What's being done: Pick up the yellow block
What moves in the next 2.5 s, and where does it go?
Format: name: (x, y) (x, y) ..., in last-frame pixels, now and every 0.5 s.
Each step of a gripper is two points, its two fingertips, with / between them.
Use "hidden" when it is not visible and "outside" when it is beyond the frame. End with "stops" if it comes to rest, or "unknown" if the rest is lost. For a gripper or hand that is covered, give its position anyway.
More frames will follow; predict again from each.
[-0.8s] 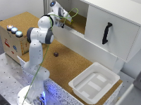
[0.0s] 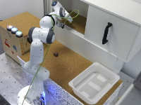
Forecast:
yellow block: (70, 21) (70, 21) (70, 21) (67, 22) (64, 26) (63, 32)
gripper: (71, 21)/(67, 18) (69, 20)/(68, 19) (69, 20)/(67, 19) (67, 21)/(65, 20) (63, 25)/(61, 24) (64, 32)/(62, 31)

